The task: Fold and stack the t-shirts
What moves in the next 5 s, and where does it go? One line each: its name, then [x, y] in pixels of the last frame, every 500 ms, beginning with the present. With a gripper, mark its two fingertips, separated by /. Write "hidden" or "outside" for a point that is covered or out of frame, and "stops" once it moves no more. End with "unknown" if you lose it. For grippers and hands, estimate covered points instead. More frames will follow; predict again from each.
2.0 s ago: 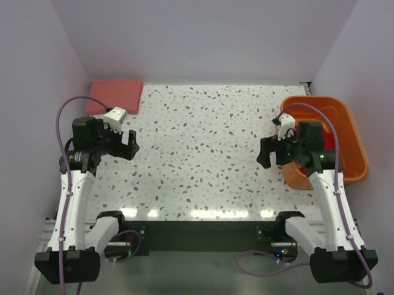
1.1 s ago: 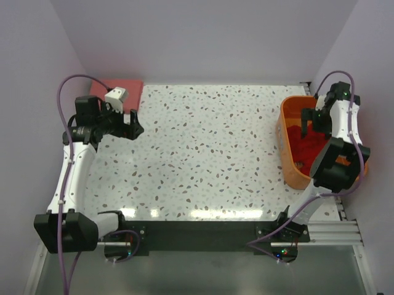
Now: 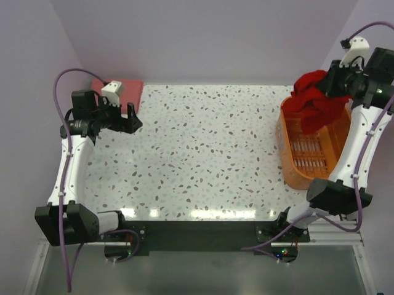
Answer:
red t-shirt: [315, 101] [227, 104] [182, 145] [179, 147] [181, 144] [182, 138] [176, 135] [177, 134] [182, 137] [181, 151] [180, 153]
robot's left gripper: [122, 118]/[141, 123] [113, 109]/[131, 111] [134, 127]/[146, 138] [161, 187]/[161, 202] [163, 193]/[163, 194] [129, 118]/[129, 118] [119, 138]/[119, 138] [117, 138]/[117, 138] [114, 146]/[114, 146] [116, 166]/[116, 166] [117, 165]/[117, 165]
robot's right gripper: [318, 84]/[319, 84] [243, 73]/[254, 67] [238, 134]/[252, 127] [234, 161]/[245, 156] [234, 162]/[244, 158] [234, 159]/[245, 154] [218, 162]/[227, 157] [223, 153]/[223, 153] [247, 148]/[247, 148] [245, 177]/[249, 169] [243, 176]/[247, 173]

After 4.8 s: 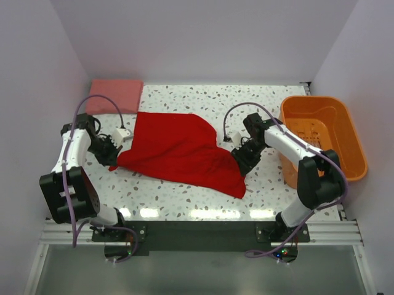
red t-shirt: [180, 153] [180, 153] [180, 153] [187, 129] [188, 102] [185, 89] [215, 104] [197, 153] [186, 175] [184, 167] [182, 163]
robot's left gripper: [116, 165]/[116, 165] [117, 165]/[117, 165] [117, 165]/[117, 165] [114, 133]/[114, 133] [94, 74]/[94, 74] [78, 58]/[78, 58] [59, 77]/[59, 77] [88, 97]/[88, 97] [124, 135]/[124, 135] [123, 118]/[123, 118] [120, 116]/[120, 116]
robot's right gripper: [242, 175]/[245, 172] [241, 176]/[247, 174] [242, 173]/[244, 172] [247, 135]/[247, 135] [272, 62]/[272, 62] [301, 35]/[301, 35] outside [290, 43]/[290, 43] [237, 105]/[237, 105] [233, 92]/[233, 92] [234, 98]/[234, 98]

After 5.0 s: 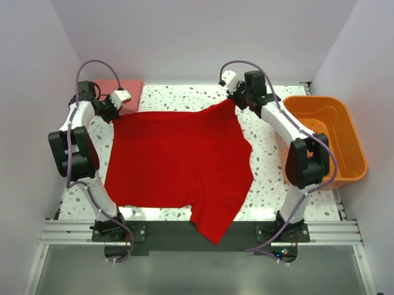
red t-shirt: [182, 163] [183, 171] [183, 176] stops
robot's left gripper: [119, 116]/[119, 116] [115, 129]/[115, 129] [114, 145]/[114, 149] [112, 135]/[115, 142] [114, 138]/[118, 144] [113, 142]/[117, 146] [121, 141]/[124, 148] [153, 139]/[155, 149] [155, 158]/[154, 162] [129, 129]/[132, 134] [122, 140]/[126, 142]
robot's right gripper: [235, 99]/[235, 99] [235, 125]/[235, 125] [232, 159]/[235, 153] [240, 128]/[243, 125] [235, 133]/[241, 129] [240, 137]/[240, 137] [245, 137]/[245, 137] [246, 136]/[246, 136] [246, 136]/[246, 136] [247, 131]/[252, 128] [235, 142]/[237, 140]

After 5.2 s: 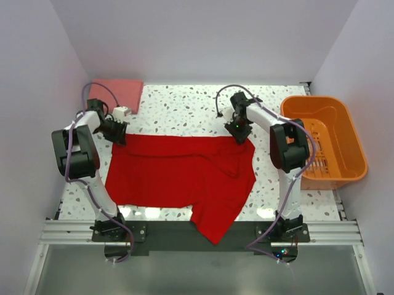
red t-shirt: [185, 176] [182, 153] [182, 152] [182, 152] [182, 152] [182, 153] [183, 154] stops
robot's left gripper: [121, 142]/[125, 144] [119, 123]/[125, 125] [109, 130]/[116, 136] [119, 166]/[123, 173] [118, 165]/[122, 172] [106, 163]/[108, 172] [109, 178]/[109, 185] [113, 189]/[113, 193] [111, 184]/[111, 188] [112, 182]/[112, 188] [111, 184]/[111, 184]
robot's right gripper: [239, 144]/[241, 142] [234, 121]/[239, 115] [227, 132]/[235, 120] [229, 195]/[230, 184] [228, 195]/[229, 184] [231, 187]/[231, 187] [236, 188]/[236, 188] stops

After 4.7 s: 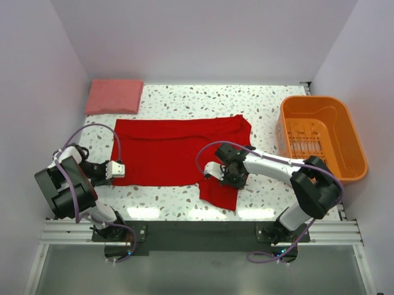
red t-shirt: [184, 155] [185, 158] [184, 154] [184, 147] [183, 144] [183, 143] [183, 143] [183, 143] [184, 144] [184, 153] [184, 156]
robot's left gripper: [111, 183]/[111, 185] [110, 185]/[110, 185] [107, 170]/[107, 170] [110, 151]/[110, 151] [112, 143]/[112, 143] [111, 135]/[113, 140] [106, 149]/[112, 152] [110, 155]/[116, 156] [111, 158]/[111, 158] [107, 172]/[107, 172] [101, 151]/[107, 155]
robot's right gripper: [238, 188]/[238, 188] [239, 184]/[239, 184] [241, 173]/[241, 173] [237, 151]/[237, 151] [238, 141]/[238, 141] [236, 142]/[238, 136] [248, 159]/[253, 156] [246, 161]/[251, 159] [249, 161]/[249, 161] [257, 168]/[257, 168] [253, 162]/[257, 158]

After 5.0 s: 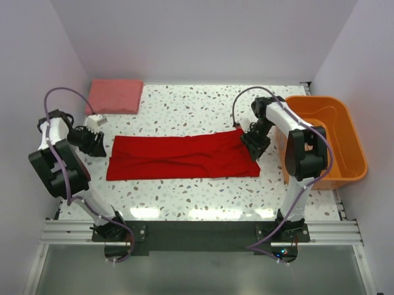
red t-shirt: [184, 156] [184, 156] [184, 156] [184, 156] [184, 156] [184, 156] [184, 156] [184, 156] [184, 156] [184, 155] [179, 148]
robot's left gripper: [101, 151]/[107, 155] [185, 158]/[184, 170] [210, 169]/[208, 180] [213, 174]/[210, 183] [213, 175]/[213, 175] [212, 155]/[212, 155] [207, 148]/[207, 148] [204, 151]/[204, 151] [184, 143]/[184, 150] [161, 158]/[162, 161] [163, 152]/[165, 154]
robot's right gripper: [253, 161]/[257, 158] [244, 162]/[249, 161] [244, 170]/[249, 169] [245, 171]/[246, 170] [245, 169]/[245, 169] [240, 156]/[240, 156] [236, 145]/[236, 145] [238, 159]/[238, 159] [240, 149]/[243, 147] [229, 161]/[231, 160] [228, 145]/[230, 144]

